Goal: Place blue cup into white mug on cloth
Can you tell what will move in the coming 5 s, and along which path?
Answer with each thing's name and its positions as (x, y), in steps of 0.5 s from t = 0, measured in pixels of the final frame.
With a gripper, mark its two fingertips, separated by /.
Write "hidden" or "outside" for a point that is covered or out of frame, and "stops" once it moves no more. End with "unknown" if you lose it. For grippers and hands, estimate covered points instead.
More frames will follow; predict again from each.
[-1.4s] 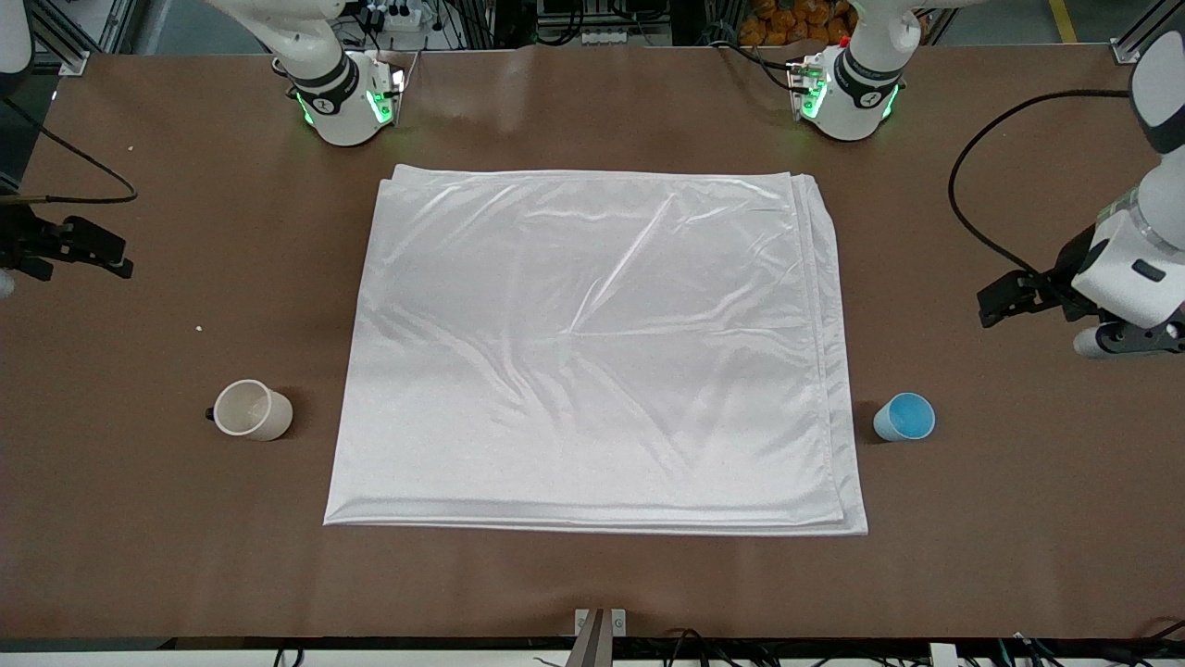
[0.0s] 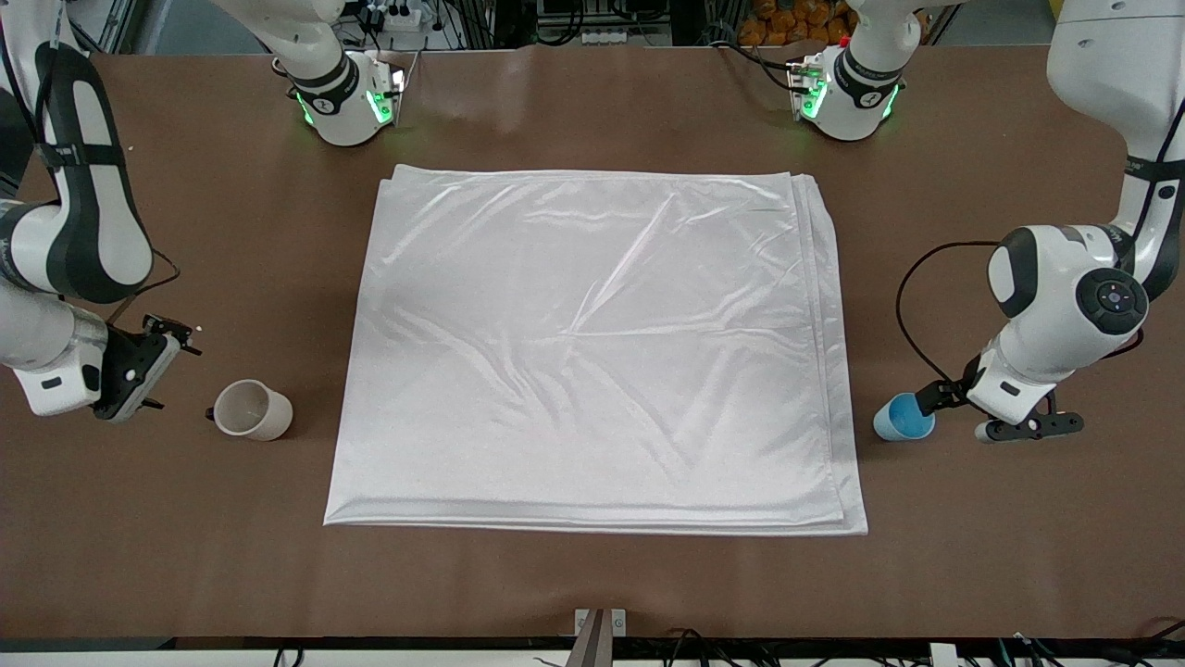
white mug: (252, 409) (252, 409) (252, 409) (252, 409) (252, 409) (252, 409) (254, 411) (257, 415) (325, 402) (393, 389) (461, 376)
blue cup: (904, 417) (904, 417) (902, 419) (891, 423) (889, 412) (900, 391) (881, 384) (855, 378) (855, 372) (854, 366) (854, 359)
robot's left gripper: (926, 412)/(979, 405) (908, 416)/(951, 412) (920, 420)/(924, 420) (906, 425)/(908, 425) (919, 423)/(921, 423) (921, 395)/(923, 395) (902, 388)/(904, 388) (876, 383)/(879, 383) (880, 381)/(882, 381) (880, 374)/(883, 374) (874, 365)/(876, 365)
robot's right gripper: (158, 401)/(193, 353) (179, 430)/(205, 380) (189, 447)/(203, 396) (195, 448)/(202, 398) (206, 443)/(209, 402) (213, 435)/(214, 407) (218, 426)/(218, 416) (222, 428)/(223, 418) (264, 423)/(265, 412) (348, 410)/(349, 399) (422, 387)/(423, 377)

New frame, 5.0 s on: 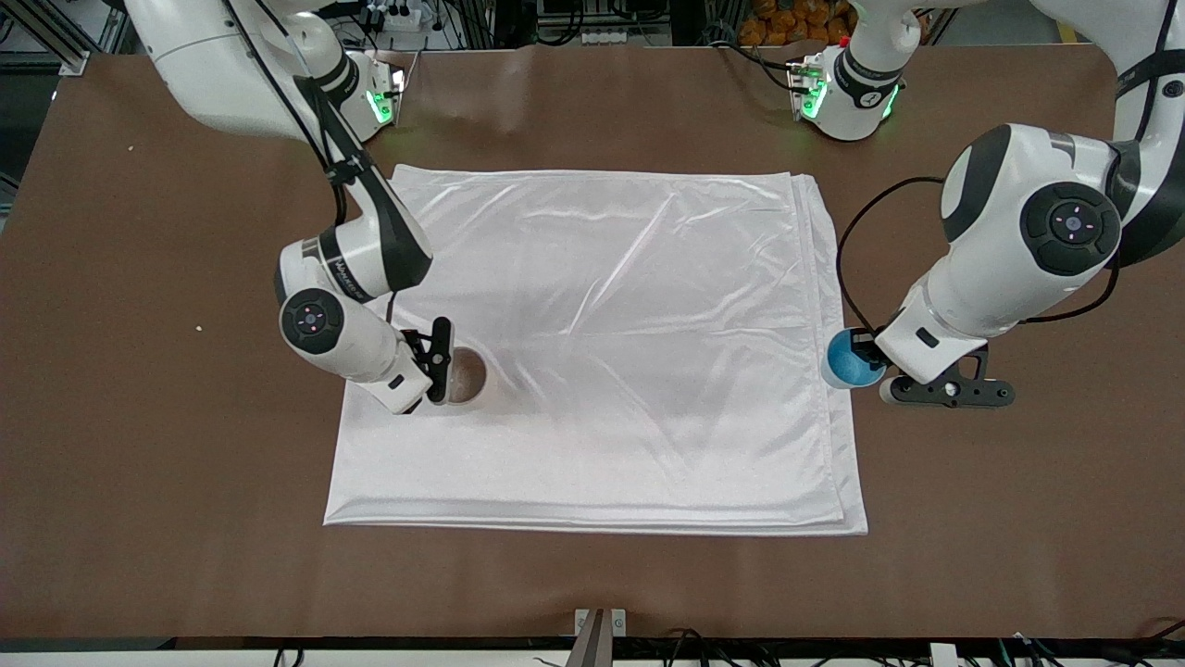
white mug: (461, 376) (500, 365) (539, 353) (563, 346) stops
blue cup: (854, 359) (839, 352) (825, 345) (804, 337) (773, 326) (679, 301) (617, 296) (575, 303) (569, 324) (566, 335) (567, 339)
robot's left gripper: (874, 365)/(876, 365) (855, 355)/(857, 355) (844, 351)/(846, 351) (837, 348)/(840, 348) (811, 339)/(814, 339) (700, 299)/(703, 299) (616, 298)/(618, 298) (590, 301)/(592, 301) (589, 322)/(591, 322) (583, 329)/(586, 329) (564, 335)/(600, 335)
robot's right gripper: (422, 387)/(423, 377) (483, 361)/(484, 351) (508, 354)/(509, 344) (526, 349)/(528, 337) (511, 373)/(519, 328) (418, 358)/(438, 304) (282, 285)/(328, 230) (171, 239)/(247, 210) (104, 234)/(184, 222) (79, 241)/(158, 234) (96, 248)/(170, 249)

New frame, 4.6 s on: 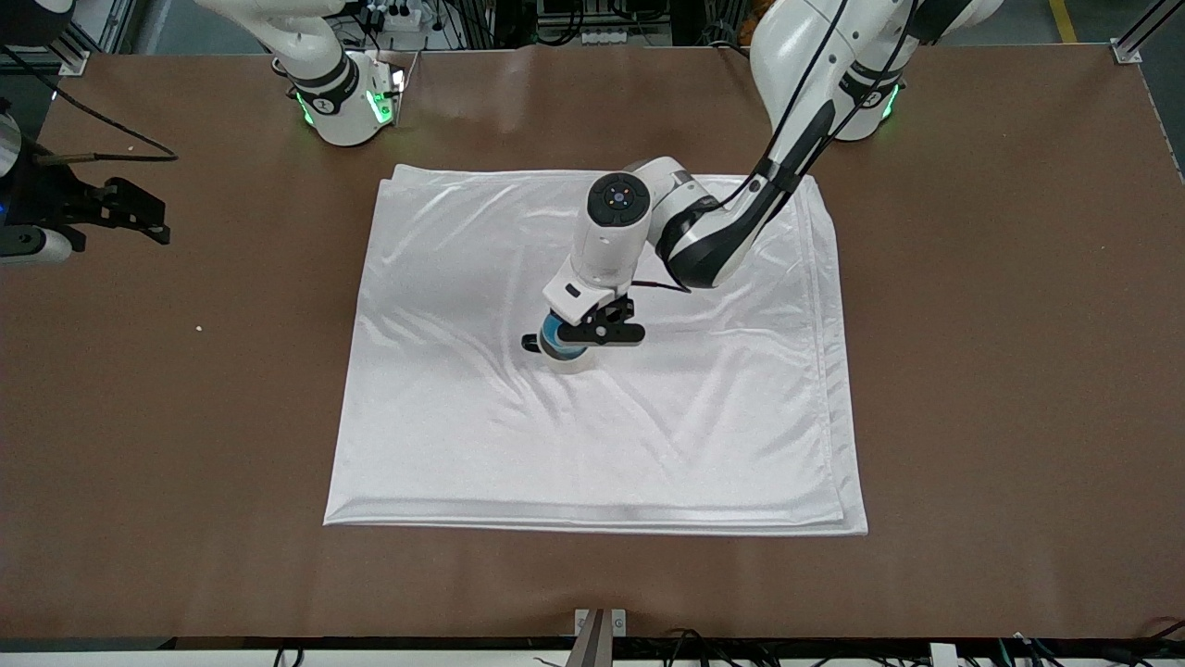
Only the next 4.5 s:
robot's left gripper: (582, 330)/(588, 330) (558, 337)/(602, 337) (564, 337)/(623, 336) (638, 328)/(704, 321) (776, 336)/(852, 335) (841, 332)/(918, 325) (926, 330)/(1009, 326) (959, 321)/(1039, 318) (980, 315)/(1056, 309) (989, 320)/(1064, 314)
robot's right gripper: (87, 244)/(164, 237) (95, 250)/(169, 251) (85, 255)/(157, 260) stops

